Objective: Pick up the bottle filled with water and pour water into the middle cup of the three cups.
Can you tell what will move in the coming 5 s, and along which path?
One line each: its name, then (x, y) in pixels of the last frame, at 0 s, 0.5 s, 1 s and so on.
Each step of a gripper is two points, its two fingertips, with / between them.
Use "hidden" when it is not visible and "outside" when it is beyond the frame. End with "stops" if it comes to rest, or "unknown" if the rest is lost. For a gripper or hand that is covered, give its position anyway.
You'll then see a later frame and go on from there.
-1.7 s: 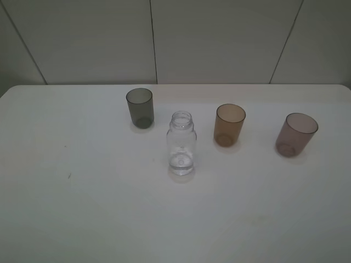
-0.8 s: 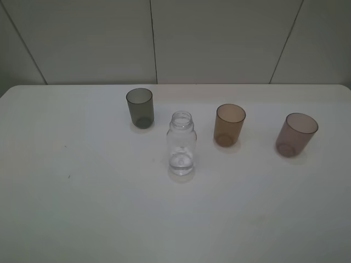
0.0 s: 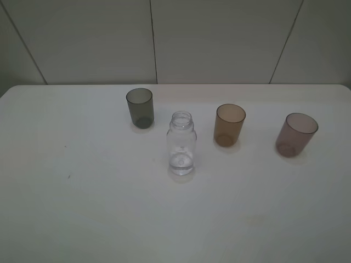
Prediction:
clear plastic bottle: (182, 144) (182, 144) (182, 144) (182, 144) (182, 144) (182, 144) (182, 144) (181, 144) (180, 144) (180, 127) (220, 88)
black robot gripper: outside outside outside (181, 170)/(221, 142) (172, 168)/(210, 142) (164, 162)/(203, 139) (156, 155)/(197, 134) (154, 151)/(192, 134) (160, 149)/(190, 137) (159, 134)/(188, 123) (197, 98)/(227, 83)

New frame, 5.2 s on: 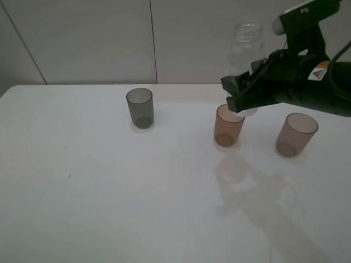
clear plastic bottle: (245, 69) (267, 54) (264, 61) (264, 68) (265, 75) (267, 80) (265, 82) (264, 80) (264, 77) (264, 74) (264, 72)
black robot gripper: (222, 79)/(252, 63) (248, 69)/(273, 46) (244, 75)/(264, 48) (247, 82)/(262, 54) (252, 90)/(262, 61) (257, 96)/(262, 65) (258, 97)/(259, 69) (258, 95)/(255, 67) (261, 91)/(255, 64) (262, 89)/(255, 62) (264, 86)/(254, 60)

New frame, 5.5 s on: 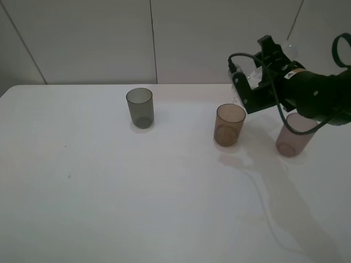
clear plastic bottle: (265, 70) (268, 64) (269, 71) (257, 70) (251, 68) (217, 59) (180, 89) (176, 102) (175, 114) (173, 121) (173, 124)
black robot gripper: (265, 84)/(254, 59) (269, 79)/(256, 54) (272, 85)/(257, 62) (260, 85)/(244, 59) (246, 93)/(247, 52) (197, 78)/(220, 51) (164, 100)/(188, 82) (160, 107)/(185, 97) (159, 118)/(184, 108) (156, 125)/(181, 114) (152, 121)/(185, 108)

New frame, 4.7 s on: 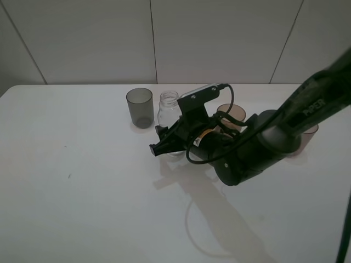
black robot gripper: (155, 127)/(180, 116) (151, 117)/(187, 104) (149, 72)/(197, 57) outside outside outside outside outside outside outside outside

